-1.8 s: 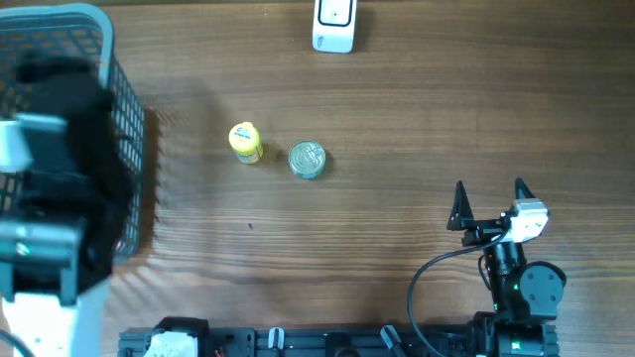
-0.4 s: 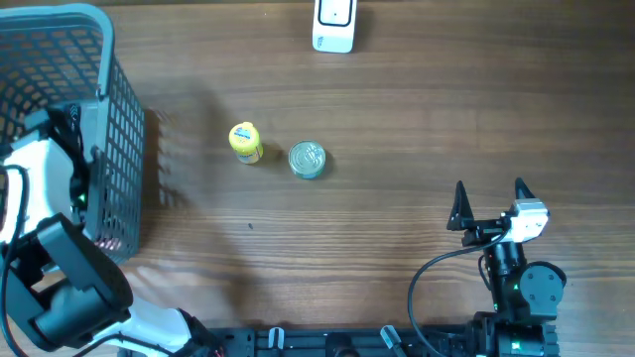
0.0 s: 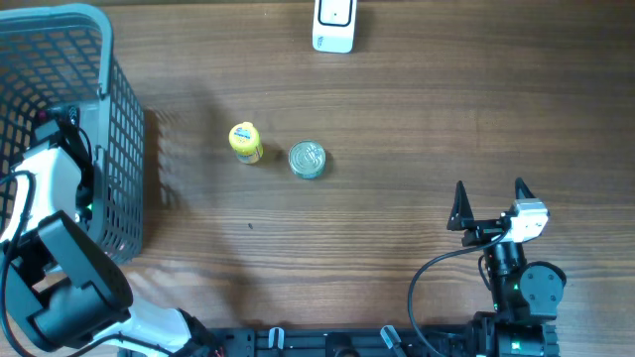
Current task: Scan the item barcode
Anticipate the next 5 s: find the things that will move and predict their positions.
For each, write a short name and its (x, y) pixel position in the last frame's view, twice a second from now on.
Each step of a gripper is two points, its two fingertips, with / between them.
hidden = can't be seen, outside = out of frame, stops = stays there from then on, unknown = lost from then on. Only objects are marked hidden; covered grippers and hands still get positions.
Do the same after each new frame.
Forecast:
grey plastic basket: (65, 137) (65, 137) (65, 137) (68, 147) (71, 159) (76, 173) stops
small red and white packet: (103, 230) (103, 228) (101, 224) (72, 200) (40, 175) (50, 142) (71, 95) hidden hidden hidden (177, 159)
black and red pouch: (60, 137) (60, 137) (60, 137) (60, 147) (60, 159) (66, 173) (69, 178) stops
robot's left gripper: (114, 250)/(103, 211) (110, 238)/(106, 225) (105, 228)/(105, 227) (81, 212)/(80, 211) (40, 181)/(40, 181) (38, 189)/(37, 187) (63, 104)/(63, 104) (190, 78)/(190, 78) (240, 107)/(240, 107) (231, 102)/(231, 101) (170, 86)/(176, 80)

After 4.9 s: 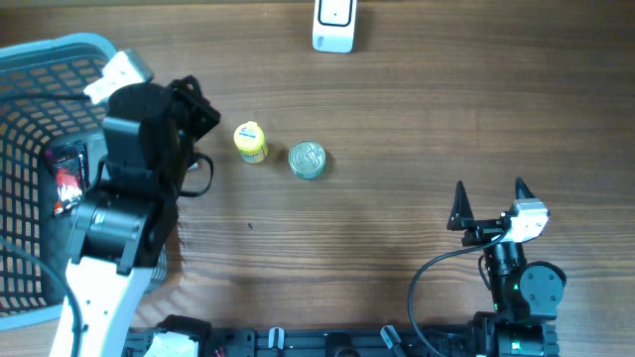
robot's left gripper: (185, 84)/(189, 81) (97, 106)/(120, 74) (10, 152)/(22, 99) (17, 196)/(5, 136) (43, 206)/(22, 155) (39, 182)/(37, 129) (21, 151)/(59, 114) (44, 179)/(86, 152) (54, 184)/(97, 158) (38, 189)/(81, 163) (42, 185)/(85, 162)

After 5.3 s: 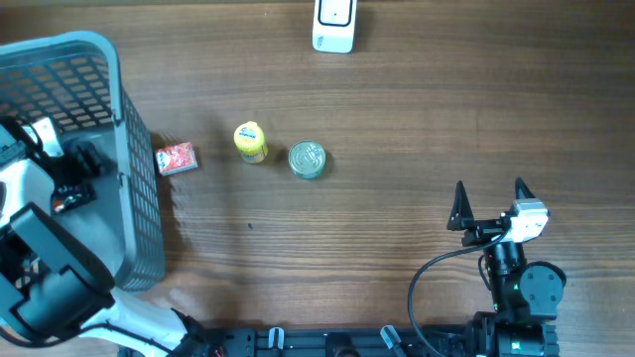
black and red pouch: (69, 178) (75, 173) (73, 170) (71, 169) (66, 161) (52, 127) (36, 93) (24, 79) (44, 45) (128, 23) (260, 43)
robot's left gripper: (60, 183)/(102, 162) (63, 184)/(105, 164) (76, 180)/(88, 173) (77, 176)/(83, 172) (74, 173)/(80, 169) (65, 138)/(73, 134) (38, 113)/(48, 109) (26, 104)/(39, 99) (37, 72)/(50, 67) (126, 33)/(138, 30) (275, 56)/(283, 57)

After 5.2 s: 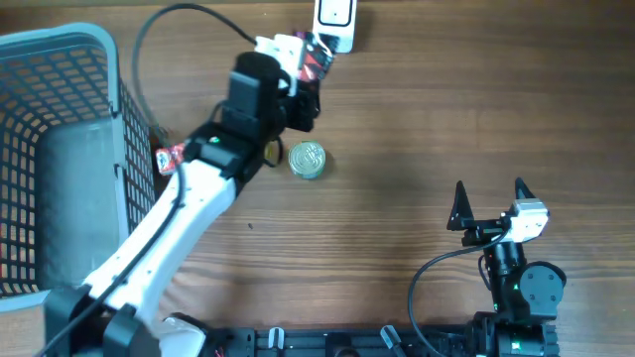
black and red pouch: (315, 60) (373, 117) (371, 142) (378, 146) (365, 131) (363, 131) (367, 149) (368, 159) stops
robot's left gripper: (306, 83)/(314, 84) (358, 135)/(365, 138) (359, 155)/(366, 157) (373, 162)/(378, 163) (356, 139)/(360, 139) (359, 142)/(363, 141) (360, 141)/(363, 140) (358, 141)/(368, 139) (334, 125)/(371, 119) (297, 115)/(344, 108) (256, 139)/(301, 117)
robot's right gripper: (461, 183)/(515, 180) (461, 183)/(515, 180) (461, 183)/(515, 180) (461, 183)/(515, 180) (461, 183)/(515, 180) (461, 182)/(513, 180) (439, 187)/(459, 193) (411, 201)/(424, 215) (405, 204)/(422, 204) (405, 204)/(424, 204) (404, 209)/(425, 216)

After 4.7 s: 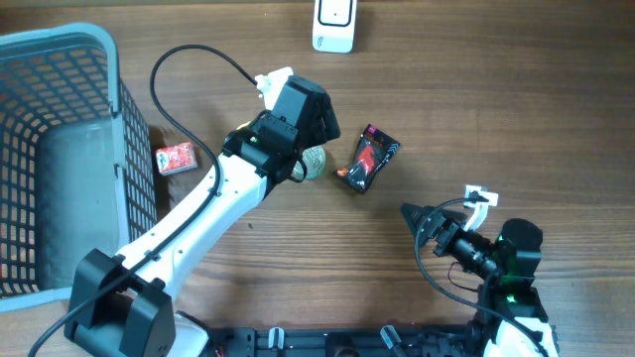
small yellow bottle: (251, 142) (251, 142) (251, 142) (251, 142) (251, 142) (251, 143) (252, 144) (253, 146) (254, 148) (266, 156) hidden
robot's left gripper: (281, 126)/(328, 113) (249, 143)/(293, 118) (238, 148)/(278, 116) (208, 157)/(238, 119) (221, 154)/(256, 121) (232, 157)/(266, 126) (243, 157)/(265, 137) (245, 159)/(263, 143) (243, 159)/(267, 148) (257, 158)/(286, 163) (254, 150)/(296, 165)
robot's right gripper: (404, 206)/(424, 209) (404, 211)/(425, 219) stops

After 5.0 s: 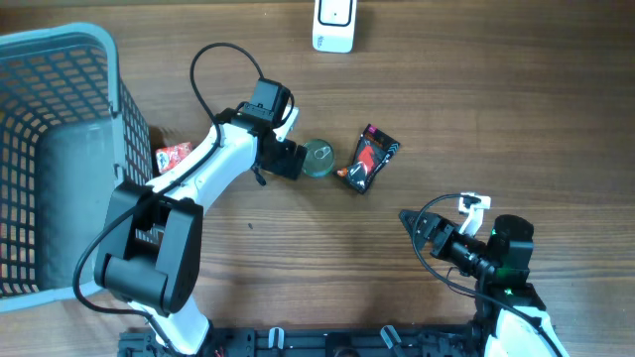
small yellow bottle: hidden hidden (271, 156) (271, 156) (271, 156) (272, 155) (274, 153) (279, 156) (286, 168) (282, 169) (277, 171)
robot's left gripper: (254, 150)/(296, 165) (255, 165)/(296, 146) (262, 164)/(294, 130) (258, 177)/(277, 135) (265, 170)/(275, 144) (266, 168)/(275, 147) (265, 163)/(280, 148) (270, 162)/(289, 154) (276, 170)/(301, 169) (262, 170)/(290, 173) (253, 154)/(298, 160)

